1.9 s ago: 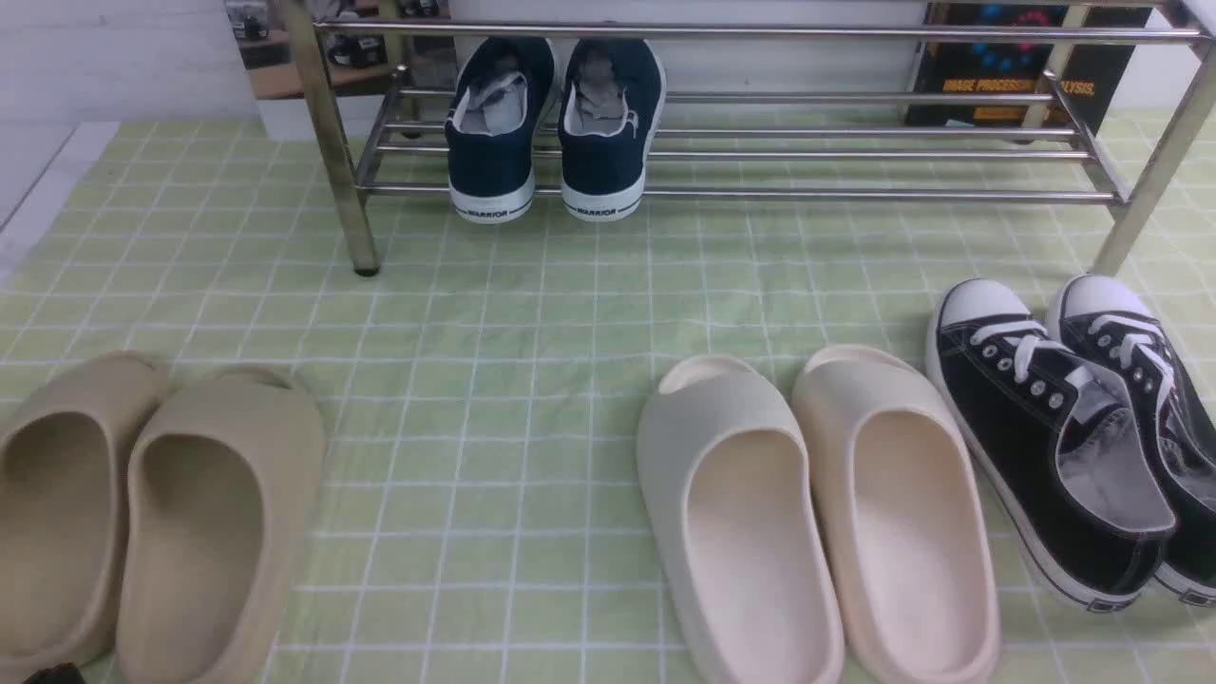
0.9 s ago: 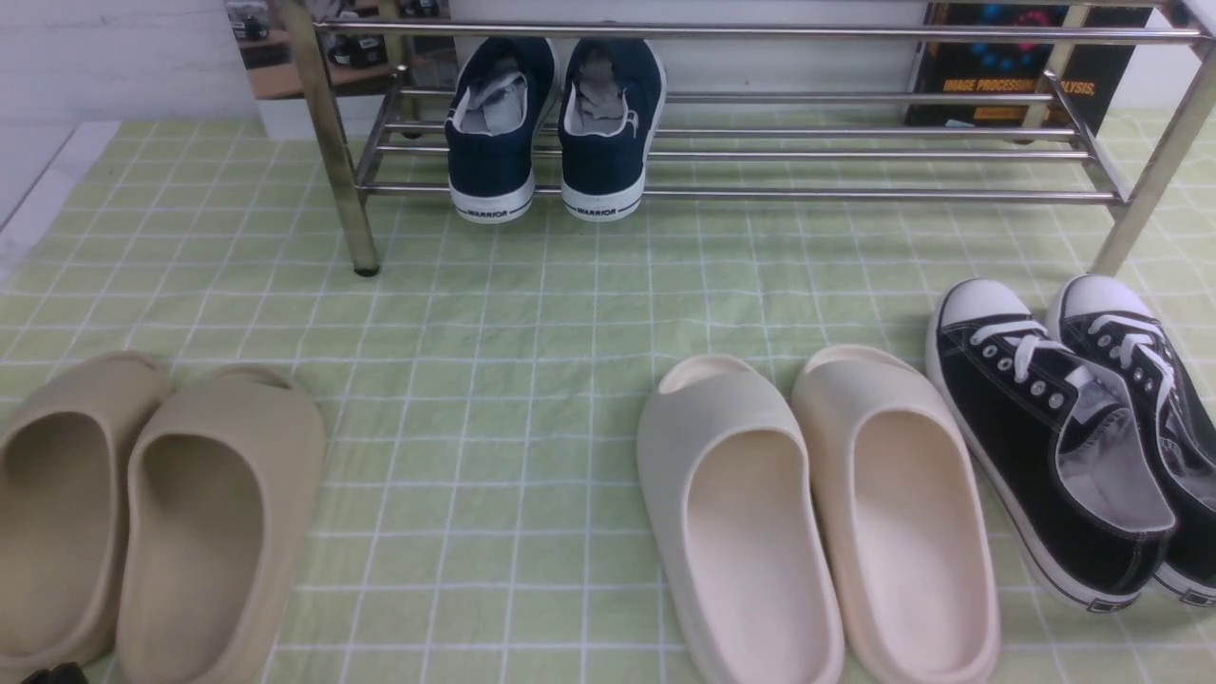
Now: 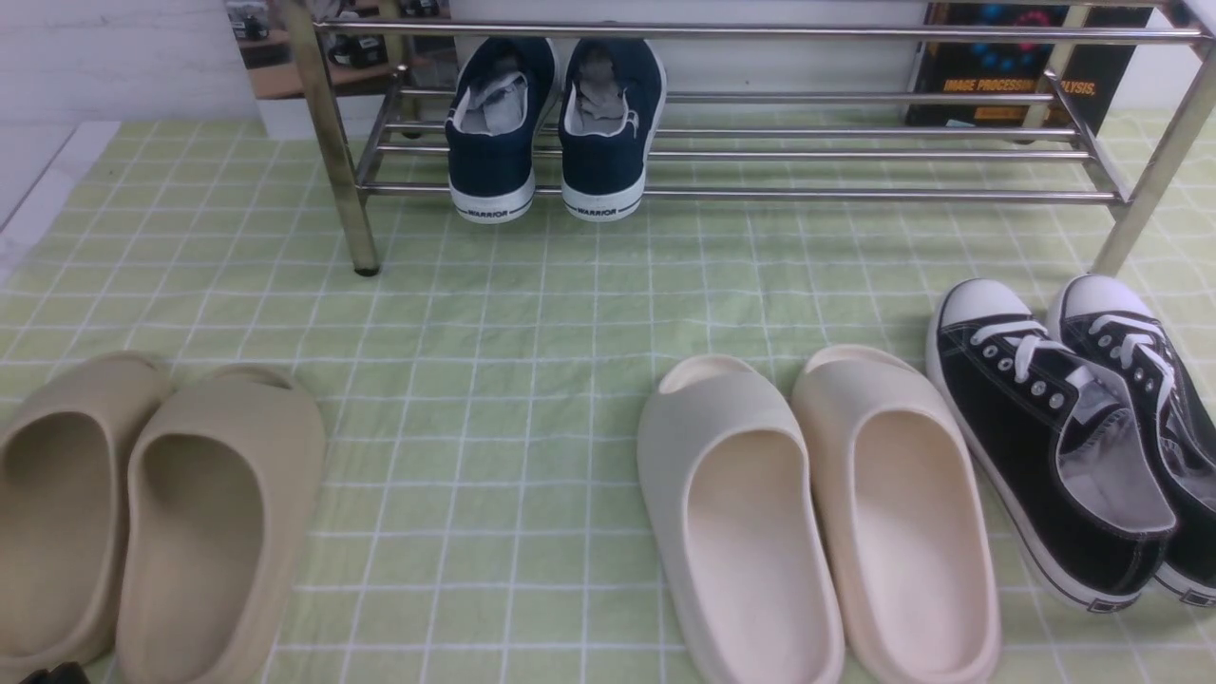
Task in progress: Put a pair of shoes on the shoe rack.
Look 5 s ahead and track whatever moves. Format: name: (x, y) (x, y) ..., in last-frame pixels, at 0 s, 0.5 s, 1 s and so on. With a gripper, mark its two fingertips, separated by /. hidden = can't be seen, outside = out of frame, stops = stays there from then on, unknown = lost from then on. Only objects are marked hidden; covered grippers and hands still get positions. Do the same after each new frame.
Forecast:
black lace-up sneaker: (1049, 443) (1049, 443) (1049, 443) (1049, 443) (1049, 443) (1052, 433) (1068, 383) (1042, 307) (945, 196) (875, 134) (863, 136)
robot's right gripper: outside outside outside outside (1201, 449)/(1203, 448) (1035, 532)/(1096, 499) (1061, 520)/(1063, 519) (1049, 360)/(1051, 359) (941, 235)/(943, 234) (858, 176)/(860, 175) (837, 160)/(866, 144)

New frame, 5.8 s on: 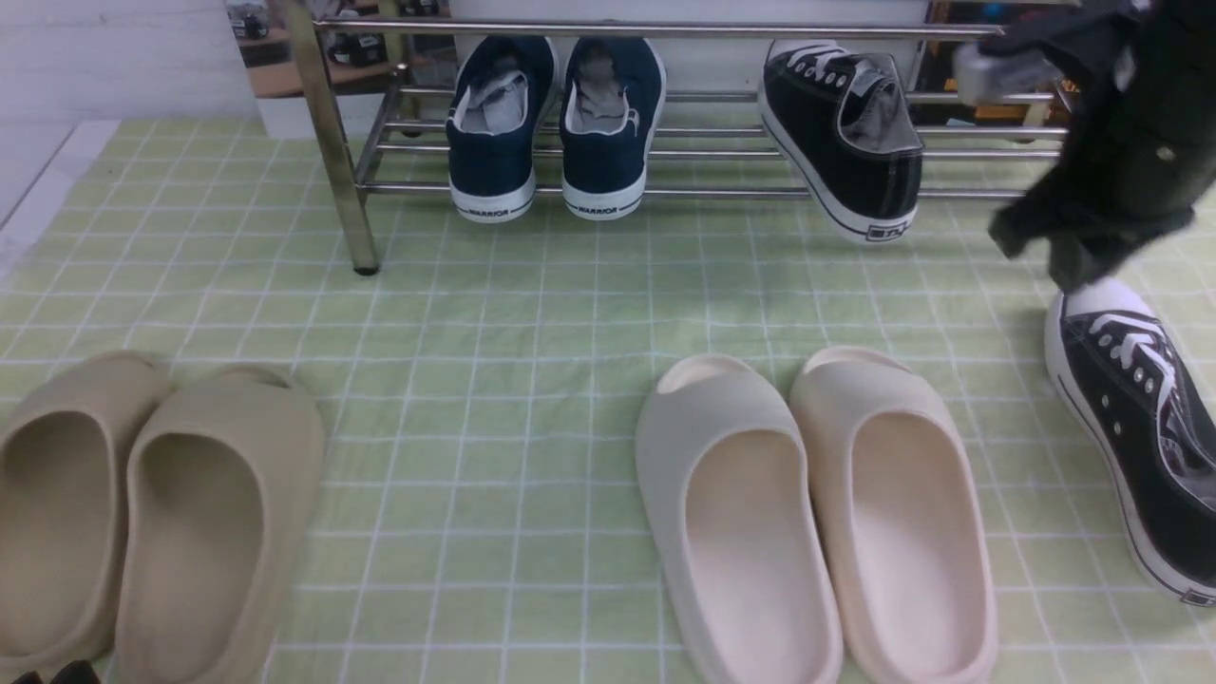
black lace-up sneaker: (1149, 435) (1149, 434) (1148, 433) (1118, 309) (1070, 216) (1010, 160) (970, 135) (962, 136) stops
robot's right gripper: (1049, 276)/(1070, 268) (1166, 493)/outside (1133, 525)/(1168, 518) (1158, 387)/(1167, 385) (1073, 308)/(1081, 305) (1002, 218)/(1008, 216) (952, 199)/(958, 197) (953, 197)/(1010, 174) (1016, 222)/(1061, 203) (957, 192)/(957, 192) (1004, 191)/(1004, 191)

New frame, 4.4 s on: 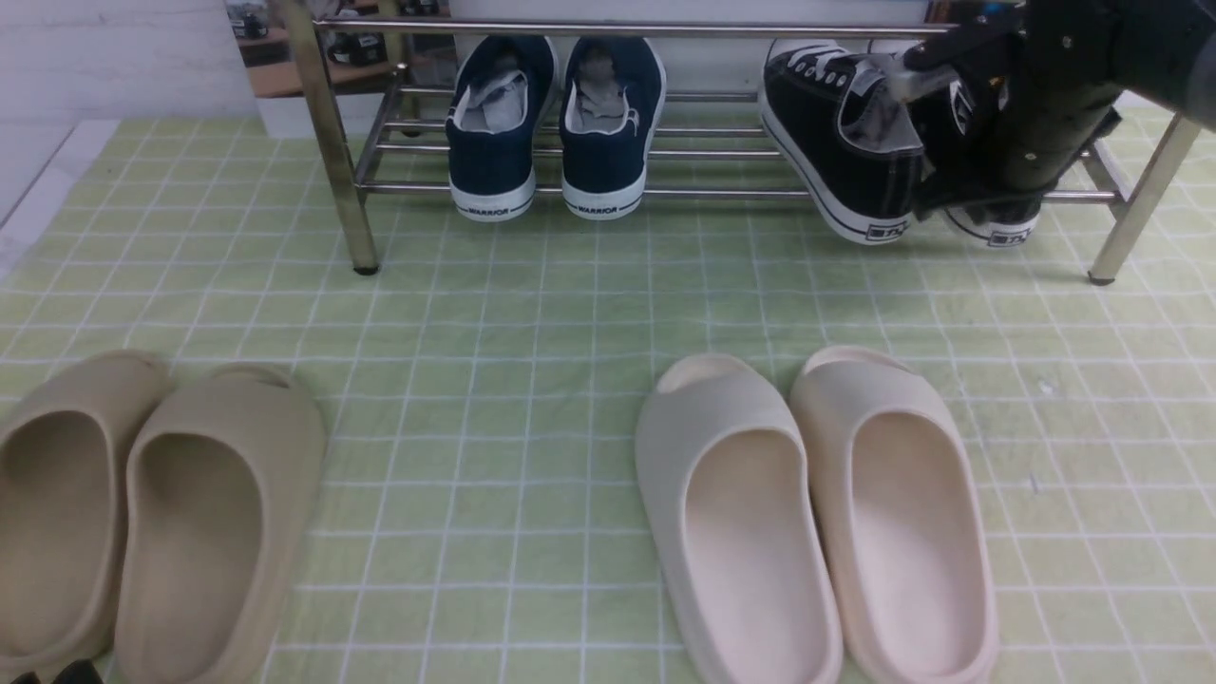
black lace-up sneaker: (963, 142) (963, 142) (952, 138) (942, 133) (934, 130) stops
robot's right gripper: (970, 215)/(971, 214) (976, 195)/(976, 195) (1044, 226)/(1044, 225) (996, 200)/(997, 200) (1163, 70)/(1164, 70) outside outside outside outside outside outside

